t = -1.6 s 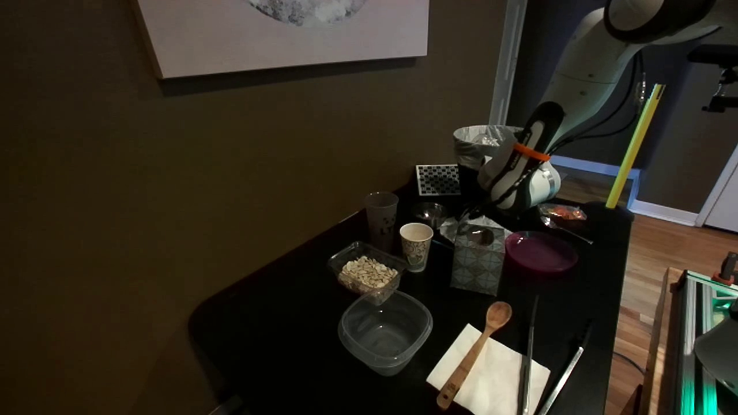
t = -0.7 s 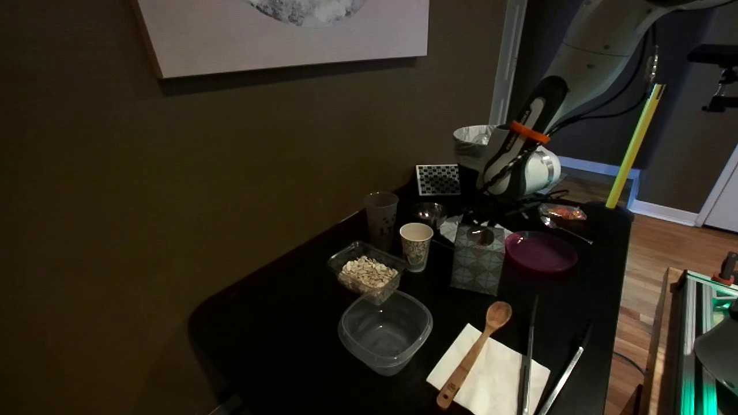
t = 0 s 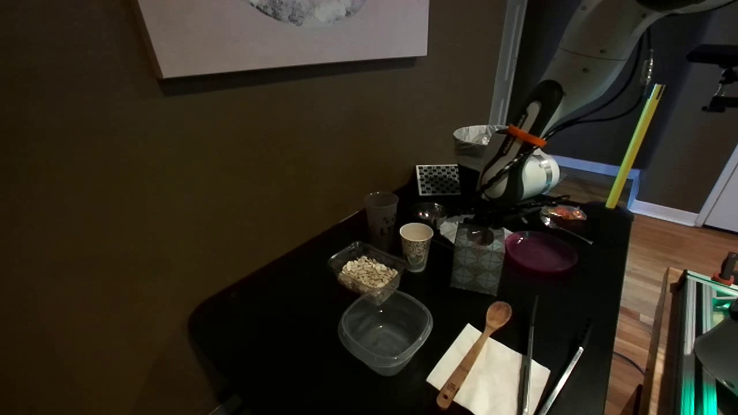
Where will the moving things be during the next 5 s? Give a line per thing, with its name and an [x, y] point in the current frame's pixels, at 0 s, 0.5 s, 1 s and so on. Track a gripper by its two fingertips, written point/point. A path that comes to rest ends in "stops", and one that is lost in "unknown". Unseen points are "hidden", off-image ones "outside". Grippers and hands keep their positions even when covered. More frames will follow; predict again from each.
gripper: [488, 239]/[468, 247] [488, 244]/[470, 252] [479, 246]/[473, 249] [475, 246]/[474, 247] [470, 241]/[469, 241] [476, 225]/[476, 225] [480, 216]/[479, 216] [482, 220]/[481, 220] [488, 224]/[486, 225] [493, 220]/[480, 226] [499, 224]/[480, 233]

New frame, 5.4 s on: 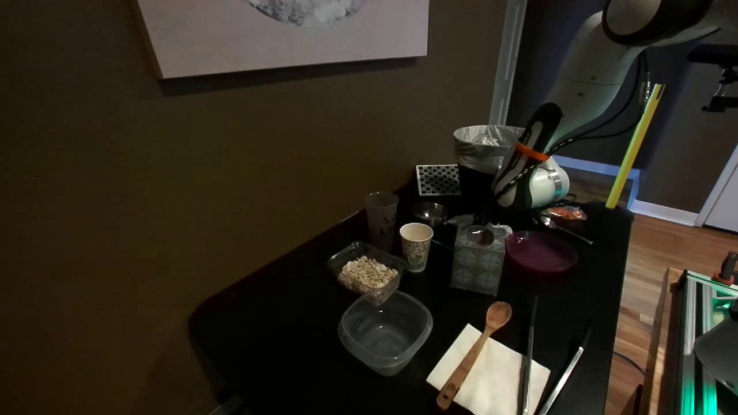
white paper tissue: [480, 227] [478, 222] [476, 214] [477, 200] [488, 165] [500, 121] [507, 109] [509, 119] [504, 123] [498, 125] [493, 129]
gripper: [492, 226]/[480, 232] [486, 225]/[482, 227] [481, 221]/[479, 222] [483, 205]/[481, 206] [492, 177]/[490, 178] [506, 123]/[504, 124] [525, 104]/[522, 104] [522, 120]/[519, 120] [524, 117]/[510, 121] [527, 114]/[503, 120] [527, 108]/[503, 113]

